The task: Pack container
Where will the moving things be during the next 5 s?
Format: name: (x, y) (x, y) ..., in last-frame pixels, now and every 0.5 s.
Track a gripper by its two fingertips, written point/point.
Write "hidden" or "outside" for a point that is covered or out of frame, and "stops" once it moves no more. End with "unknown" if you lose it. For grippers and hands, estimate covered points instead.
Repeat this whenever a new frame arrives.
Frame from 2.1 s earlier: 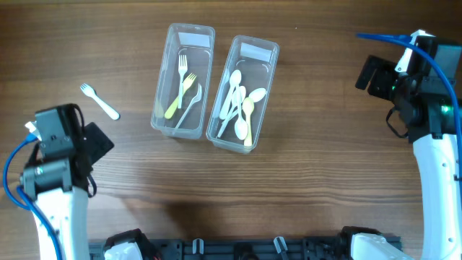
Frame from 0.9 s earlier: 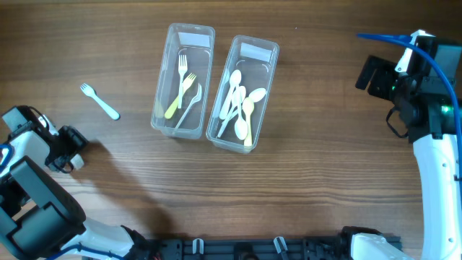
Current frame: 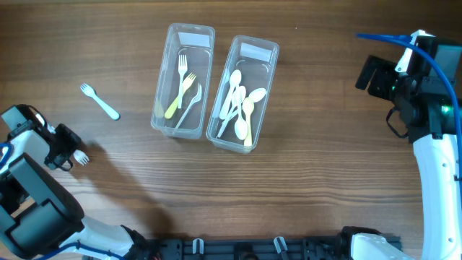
white plastic fork: (64, 140) (112, 56) (193, 97) stops
light blue plastic fork: (100, 102) (100, 102) (100, 102) (100, 102) (100, 102) (100, 102) (100, 102) (102, 93) (108, 71) (180, 88) (184, 98)
robot's left gripper: (73, 147)/(73, 147) (113, 60)/(113, 60) (173, 66)/(195, 72) (100, 54)/(140, 52) (84, 110)/(99, 85) (80, 103)/(95, 87) (86, 98)/(103, 83) (92, 103)/(96, 99) (94, 57)/(99, 53) (174, 62)/(191, 67) (79, 54)/(121, 45)

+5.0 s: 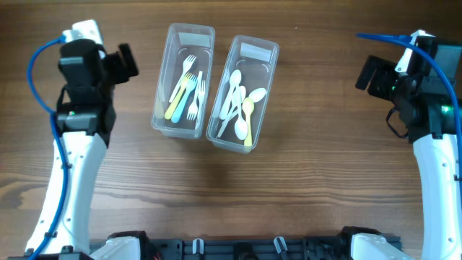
robot's left gripper: (79, 54)/(121, 45) (70, 57)/(112, 46) (70, 57)/(112, 46) (70, 57)/(112, 46) (70, 57)/(112, 46) (70, 57)/(112, 46) (70, 57)/(112, 46) (70, 57)/(112, 46) (70, 57)/(112, 46) (70, 57)/(112, 46) (48, 93)/(97, 79)
robot's right gripper: (366, 66)/(407, 78) (366, 66)/(407, 78) (366, 66)/(407, 78) (366, 66)/(407, 78) (366, 66)/(407, 78) (385, 80)/(438, 89) (421, 182)/outside (335, 133)/(376, 127) (322, 136)/(361, 130) stops

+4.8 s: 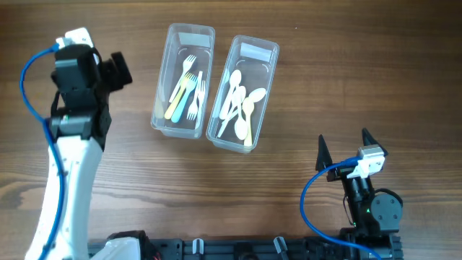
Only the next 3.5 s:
robot's left gripper: (72, 67)/(114, 56) outside/(58, 154) (66, 143)/(115, 136) (108, 141)/(146, 136) stops

